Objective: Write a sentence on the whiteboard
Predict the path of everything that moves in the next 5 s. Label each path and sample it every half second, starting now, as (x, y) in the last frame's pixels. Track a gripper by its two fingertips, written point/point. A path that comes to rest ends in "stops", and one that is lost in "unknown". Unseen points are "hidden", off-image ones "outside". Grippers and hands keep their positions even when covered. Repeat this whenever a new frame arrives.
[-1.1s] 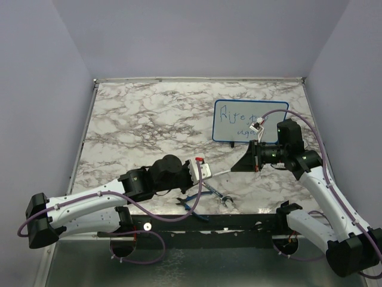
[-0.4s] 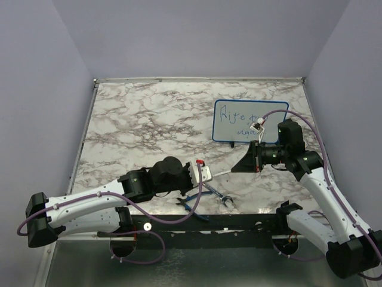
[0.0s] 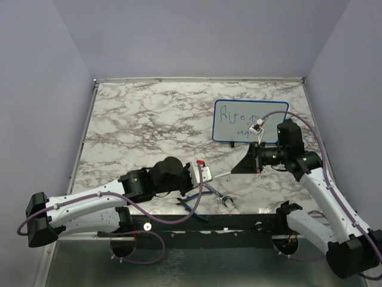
white marker with blue cap: (220, 175) (220, 176) (220, 176) (220, 176) (220, 176) (220, 176) (219, 176) (218, 177) (217, 180) (216, 184) (213, 188)
robot's left gripper: (203, 181)/(203, 182) (203, 181)/(203, 182) (204, 182)/(204, 183) (203, 182)/(204, 183) (204, 182)/(204, 183) (206, 181)/(206, 182) (208, 181)/(208, 182) (210, 181)/(210, 182) (212, 182)/(213, 183) (213, 188)/(213, 189) (209, 193)/(209, 193)
robot's right gripper: (232, 171)/(232, 171) (232, 171)/(232, 171) (231, 172)/(232, 172) (231, 171)/(231, 171) (231, 172)/(231, 172) (231, 172)/(231, 172) (229, 173)/(229, 173) (228, 174)/(228, 174) (228, 175)/(228, 175) (224, 181)/(225, 181) (218, 187)/(219, 186)

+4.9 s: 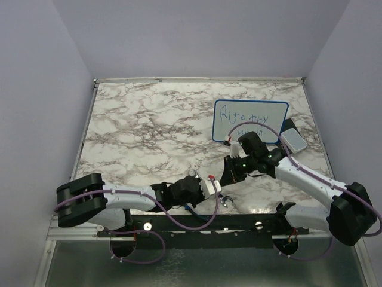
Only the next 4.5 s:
white marker with blue cap: (213, 188) (212, 189) (210, 189) (209, 189) (208, 186) (221, 168) (221, 159) (221, 163) stops
robot's left gripper: (209, 192)/(210, 192) (209, 194)/(209, 195) (209, 195)/(209, 196) (208, 196)/(208, 197) (208, 191)/(208, 192) (205, 169)/(214, 181) (182, 154)/(200, 162) (173, 151)/(191, 153) (140, 127)/(158, 121) (111, 119)/(134, 113)
robot's right gripper: (219, 186)/(220, 185) (216, 188)/(217, 188) (214, 190)/(215, 189) (213, 191)/(213, 190) (213, 185)/(214, 185) (219, 168)/(220, 168) (216, 157)/(216, 157) (214, 157)/(226, 156) (246, 134)/(265, 138) (274, 123)/(295, 129)

